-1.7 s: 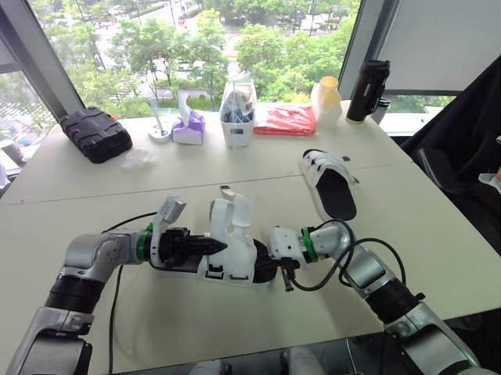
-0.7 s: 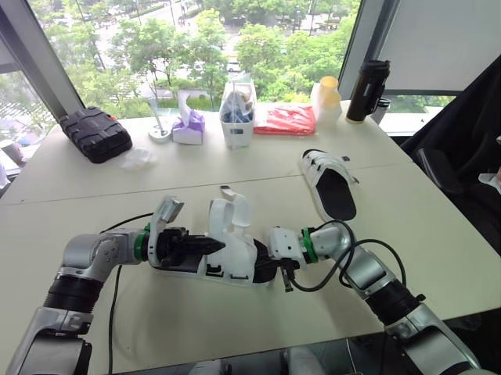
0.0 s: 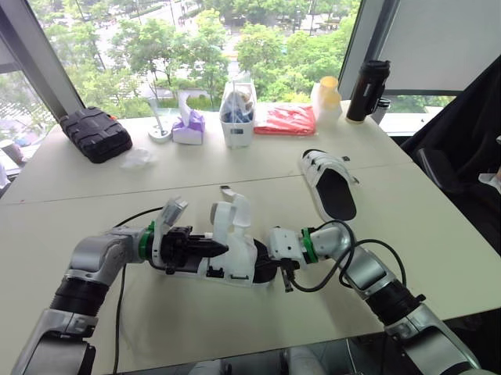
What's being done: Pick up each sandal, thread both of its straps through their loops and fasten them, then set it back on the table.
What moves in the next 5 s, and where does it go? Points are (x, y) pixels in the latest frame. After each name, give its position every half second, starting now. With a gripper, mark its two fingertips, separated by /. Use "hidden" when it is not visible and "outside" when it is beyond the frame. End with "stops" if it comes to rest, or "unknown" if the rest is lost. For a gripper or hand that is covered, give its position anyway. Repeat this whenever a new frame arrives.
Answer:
white sandal with black insole: (218, 256) (218, 256) (218, 256) (218, 256) (218, 256) (217, 256) (214, 257) (211, 259) (213, 257) (219, 245) (219, 245)
left gripper: (229, 248)/(228, 250) (227, 255)/(226, 258) (224, 263)/(223, 266) (214, 258)/(214, 283) (205, 266)/(207, 305) (213, 278)/(217, 309) (216, 308)/(217, 320) (217, 315)/(216, 318) (223, 290)/(222, 294) (228, 243)/(227, 246) (231, 223)/(234, 228)

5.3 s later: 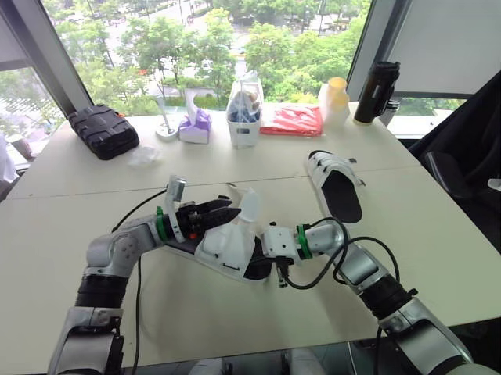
white sandal with black insole: (219, 245) (219, 245) (219, 245) (217, 250) (214, 258) (211, 268) (209, 274) stops
left gripper: (233, 202)/(241, 210) (196, 219)/(203, 223) (197, 229)/(199, 232) (213, 250)/(213, 254) (217, 258)/(218, 262) (218, 262)/(219, 266) (212, 263)/(213, 267) (188, 248)/(192, 253) (188, 229)/(196, 239) (202, 227)/(206, 231) (214, 216)/(216, 218)

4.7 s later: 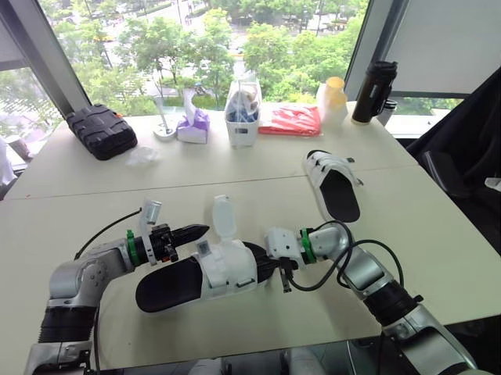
left gripper: (208, 227)/(210, 228) (218, 210)/(220, 212) (218, 205)/(220, 207) (216, 203)/(218, 205) (216, 206)/(218, 208) (218, 216)/(220, 219) (218, 225)/(224, 233) (208, 219)/(219, 227) (198, 213)/(213, 222) (217, 207)/(223, 210) (246, 225)/(247, 227)

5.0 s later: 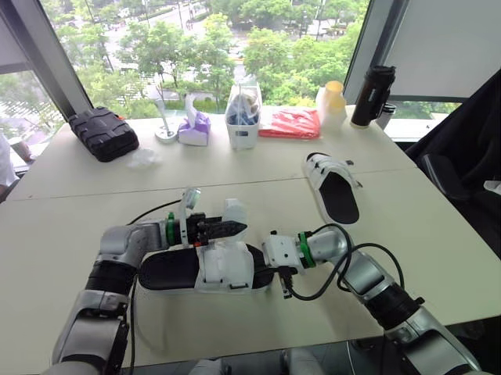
left gripper: (246, 225)/(247, 227) (252, 224)/(253, 226) (258, 223)/(258, 226) (264, 222)/(264, 225) (264, 243)/(263, 246) (264, 264)/(262, 267) (271, 225)/(271, 256) (279, 172)/(281, 237) (262, 172)/(268, 229) (237, 185)/(248, 224) (213, 198)/(229, 219)
right gripper: (245, 269)/(246, 273) (245, 268)/(246, 272) (245, 268)/(246, 272) (245, 267)/(246, 271) (246, 266)/(247, 270) (246, 265)/(247, 269) (245, 261)/(246, 266) (242, 257)/(243, 262) stops

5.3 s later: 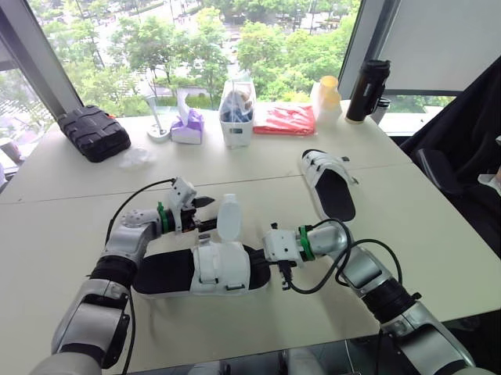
left gripper: (215, 199)/(231, 220) (200, 195)/(207, 188) (230, 207)/(233, 202) (246, 202)/(253, 187) (242, 187)/(250, 172) (231, 183)/(237, 170) (229, 168)/(231, 166) (266, 217)/(266, 220) (264, 280)/(261, 284) (254, 266)/(242, 287) (245, 251)/(224, 291)

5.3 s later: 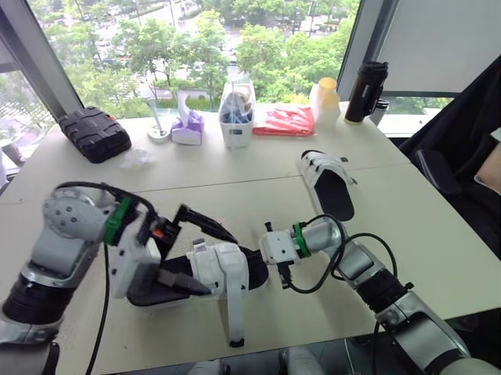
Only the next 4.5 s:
left gripper: (239, 243)/(212, 293) (225, 268)/(215, 302) (211, 293)/(217, 311) (221, 303)/(231, 322) (234, 308)/(246, 331) (239, 311)/(245, 323) (243, 310)/(245, 312) (243, 292)/(245, 293) (243, 274)/(245, 273) (243, 259)/(245, 258)

